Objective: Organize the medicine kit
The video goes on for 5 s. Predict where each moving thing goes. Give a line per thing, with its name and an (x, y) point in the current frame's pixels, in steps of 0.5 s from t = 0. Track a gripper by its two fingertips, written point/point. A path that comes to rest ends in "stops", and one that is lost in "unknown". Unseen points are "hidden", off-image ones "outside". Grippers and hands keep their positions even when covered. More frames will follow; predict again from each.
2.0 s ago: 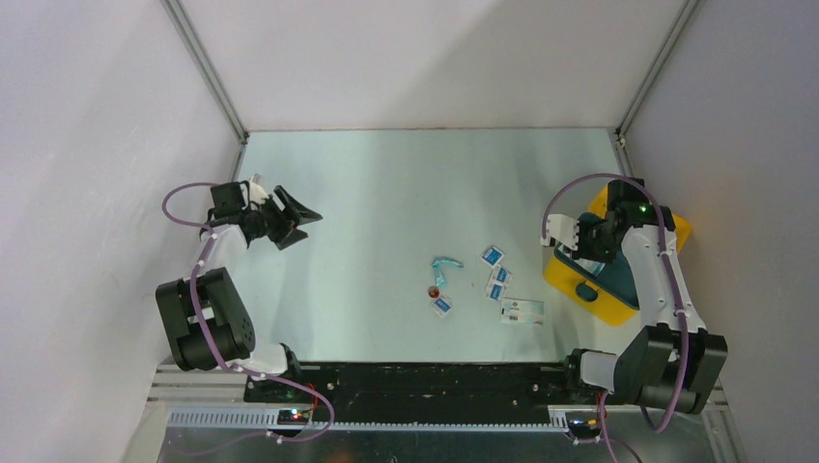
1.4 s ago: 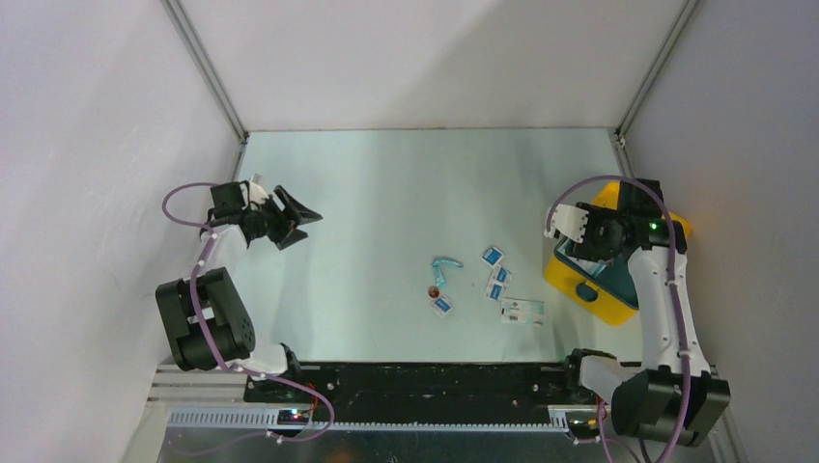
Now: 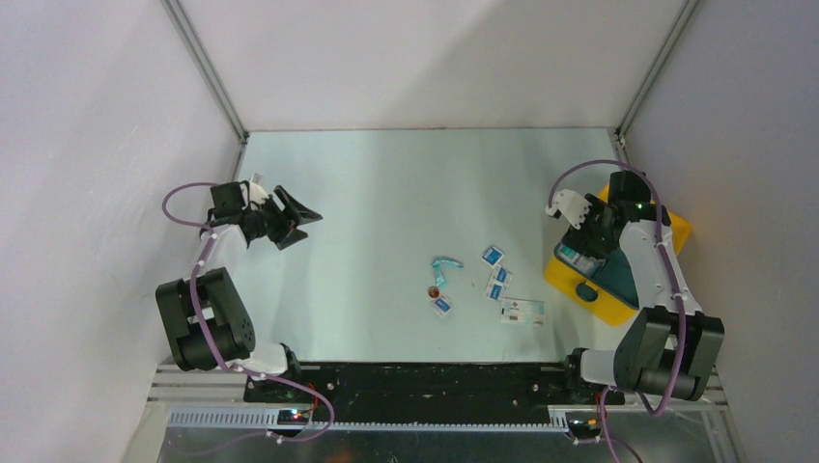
flat white rectangular packet: (522, 311) (522, 311) (522, 311) (522, 311) (523, 311) (531, 287) (542, 256) (566, 246) (581, 252) stops
robot's right gripper: (589, 254)/(603, 228) (582, 228)/(610, 196) (513, 279)/(519, 254) (524, 312)/(528, 291) (526, 309)/(528, 301) (530, 293)/(531, 291) (534, 248)/(534, 248) (589, 235)/(589, 235) (587, 256)/(587, 256) (585, 262)/(589, 258) (583, 255)/(592, 247)

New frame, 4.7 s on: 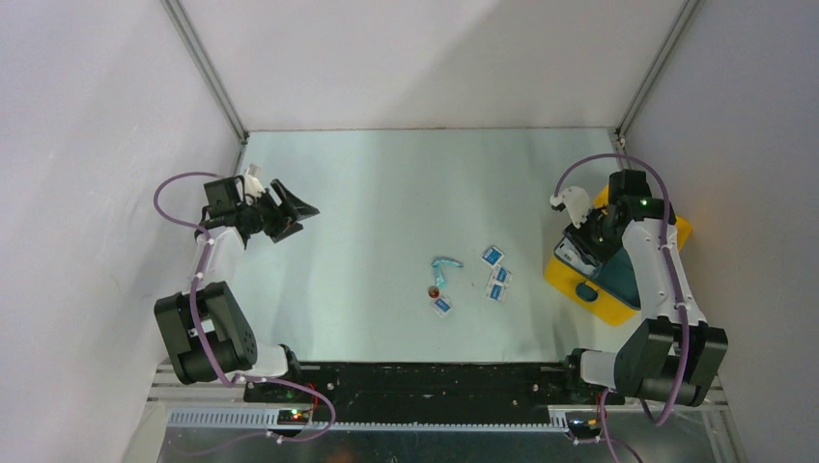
robot's right gripper: (585, 260)/(593, 251) (576, 250)/(585, 242) (569, 255)/(582, 243) (573, 250)/(588, 238) (571, 240)/(586, 229) (575, 238)/(590, 227) (559, 246)/(574, 234) (563, 246)/(578, 233) (504, 250)/(525, 223) (498, 266)/(507, 257) (506, 271)/(511, 266)

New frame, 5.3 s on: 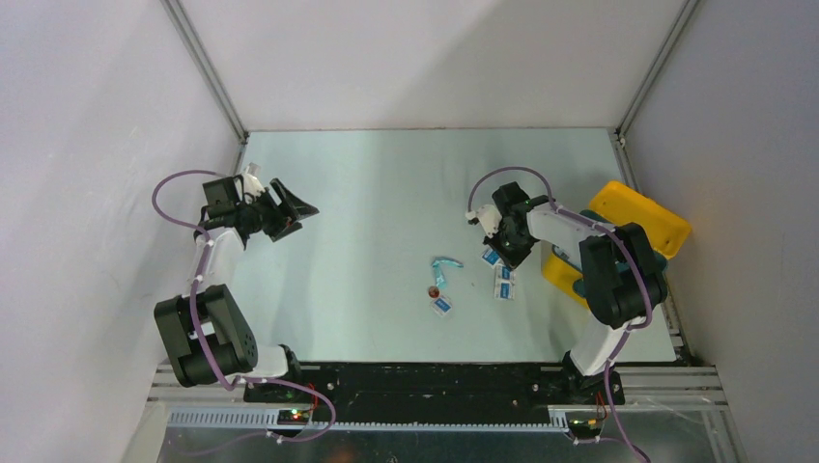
joined pair of blue and white sachets: (504, 281) (505, 281) (505, 281) (506, 281) (508, 281) (519, 248) (579, 217) (622, 238) (620, 243) (613, 245) hidden
robot's right gripper: (509, 268)/(509, 268) (515, 246)/(515, 246) (501, 272)/(515, 254) (511, 275)/(519, 265) (514, 270)/(514, 269) (527, 237)/(527, 237) (590, 206)/(590, 206) (639, 225)/(639, 225) (633, 225)/(633, 225) (616, 231)/(616, 231) (602, 222)/(608, 201)

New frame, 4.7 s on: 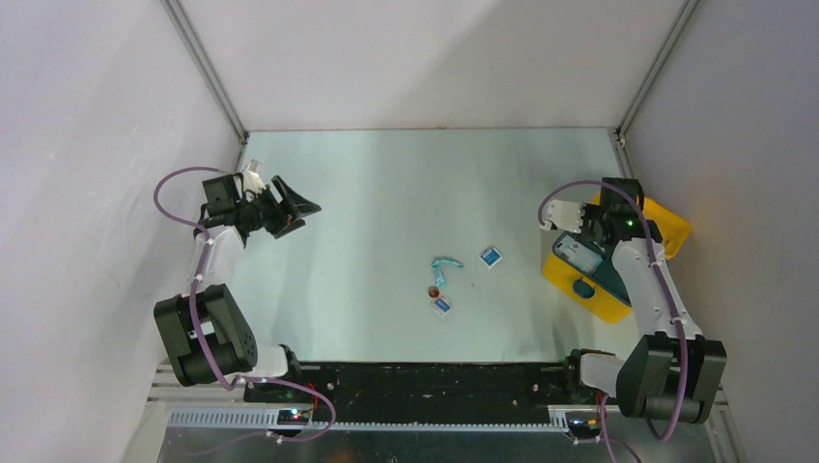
blue and white square sachet: (490, 257) (490, 257) (490, 257) (490, 257) (489, 256) (500, 248) (568, 250) (635, 252) (642, 259) (645, 265) (645, 265)
robot's right gripper: (610, 226)/(612, 219) (567, 209)/(593, 177) (487, 231)/(507, 218) (488, 248)/(502, 245) (489, 255)/(495, 254) (499, 236)/(499, 236) (593, 202)/(593, 202) (646, 250)/(646, 250) (654, 258)/(654, 258) (649, 250)/(659, 255) (496, 268)/(506, 253)

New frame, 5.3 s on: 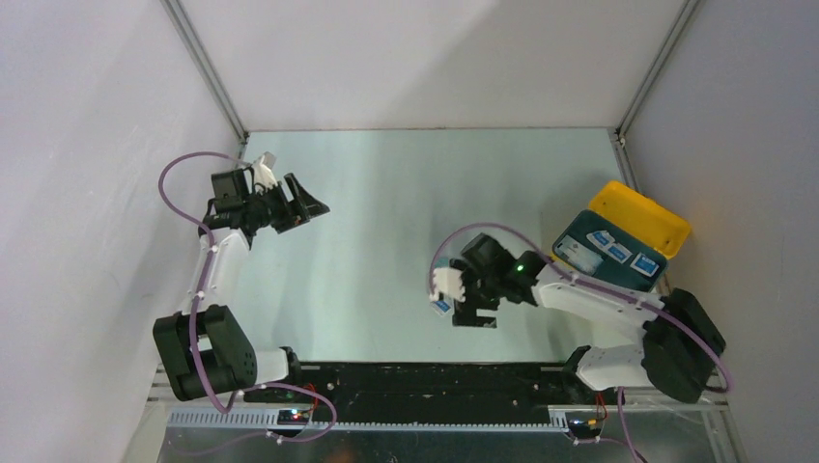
blue and white square sachet: (442, 306) hidden hidden hidden hidden hidden hidden hidden (589, 226) (589, 226) hidden
robot's right gripper: (472, 320)/(469, 283) (448, 317)/(441, 293) (443, 300)/(443, 300) (456, 256)/(456, 256) (547, 221)/(547, 221) (604, 221)/(604, 221) (595, 227)/(595, 227) (577, 218)/(588, 209) (500, 245)/(508, 235) (451, 265)/(455, 255) (448, 262)/(449, 259)

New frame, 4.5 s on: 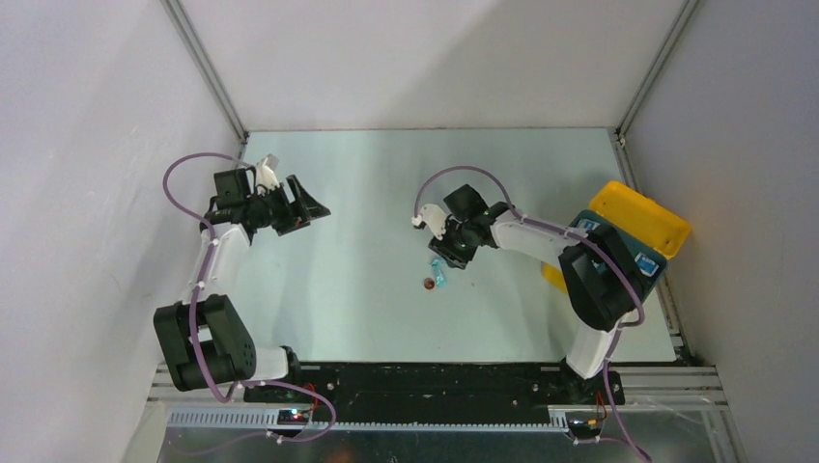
narrow turquoise wrapper: (449, 262) (449, 261) (475, 234) hidden hidden (613, 284) hidden hidden (614, 287) hidden (614, 287)
narrow turquoise wrapper: (438, 272) (438, 272) (438, 272) (438, 272) (438, 272) (438, 272) (438, 272) (437, 272) (435, 271) hidden (610, 270)
robot's right gripper: (450, 264)/(455, 254) (448, 262)/(449, 259) (476, 235)/(477, 233) (610, 233)/(611, 232) (606, 283)/(615, 277) (566, 247)/(582, 235) (457, 268)/(468, 257) (426, 281)/(435, 275) (428, 271)/(429, 271) (483, 228)/(484, 226) (617, 250)/(619, 249)

